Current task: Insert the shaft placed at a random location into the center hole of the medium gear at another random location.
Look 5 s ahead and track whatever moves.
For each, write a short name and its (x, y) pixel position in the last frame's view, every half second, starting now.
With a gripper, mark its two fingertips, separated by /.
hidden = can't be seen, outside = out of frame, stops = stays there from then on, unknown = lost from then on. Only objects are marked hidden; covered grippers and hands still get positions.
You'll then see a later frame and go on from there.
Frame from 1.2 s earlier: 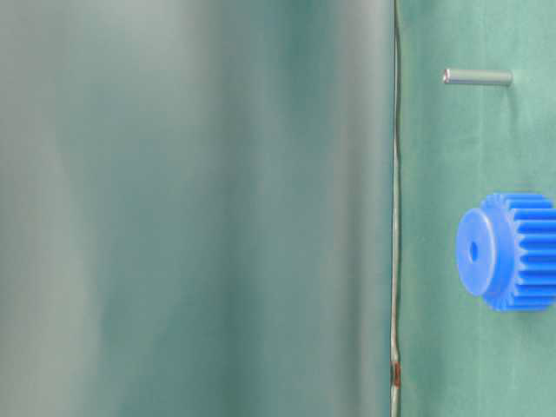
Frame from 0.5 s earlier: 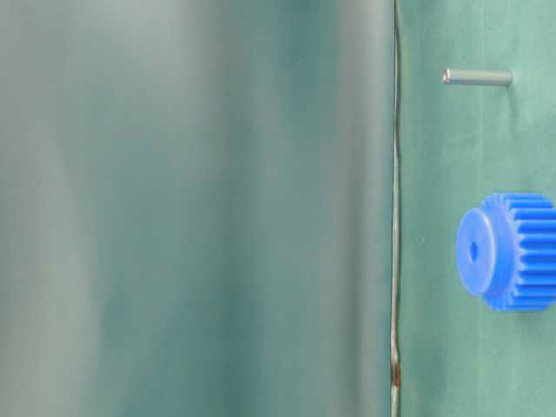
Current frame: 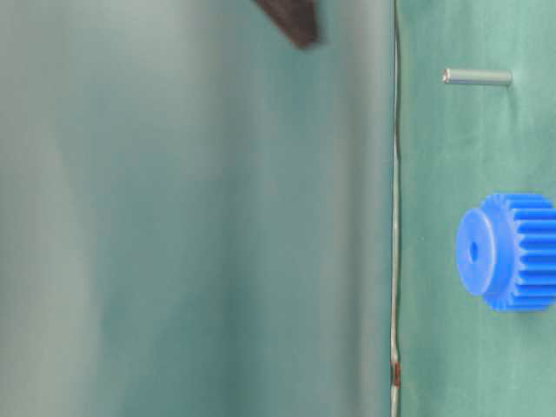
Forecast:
silver metal shaft: (478, 77) (479, 77) (480, 77) (480, 77) (454, 83) (395, 93) (398, 117) (420, 181) (442, 245) (441, 255) (439, 253)
black robot gripper: (308, 46)/(304, 35) (358, 59)/(355, 49) (408, 72)/(405, 63) (458, 84)/(455, 76) (430, 90)/(428, 82) (373, 99)/(371, 91) (375, 124)/(374, 115) (396, 189)/(394, 179) (416, 254)/(414, 243) (415, 266)/(413, 254) (413, 263)/(411, 252)

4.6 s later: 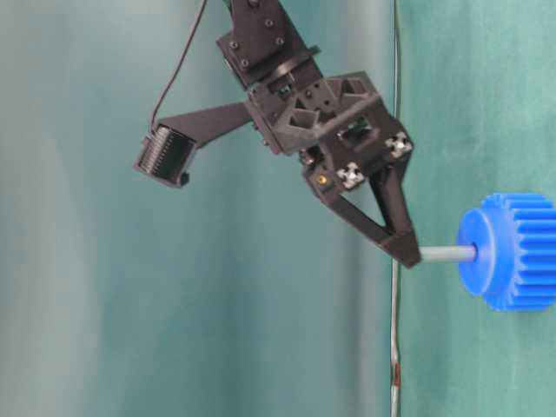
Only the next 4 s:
silver metal shaft: (440, 254) (439, 253) (439, 252) (434, 250) (431, 249) (459, 250) (488, 250) (497, 251) (498, 251)
black robot gripper: (414, 264)/(412, 253) (413, 263)/(411, 252) (413, 262)/(411, 251) (408, 259)/(407, 249) (406, 259)/(404, 248) (434, 258)/(432, 247) (462, 259)/(460, 248) (469, 262)/(466, 249) (439, 267)/(427, 248)

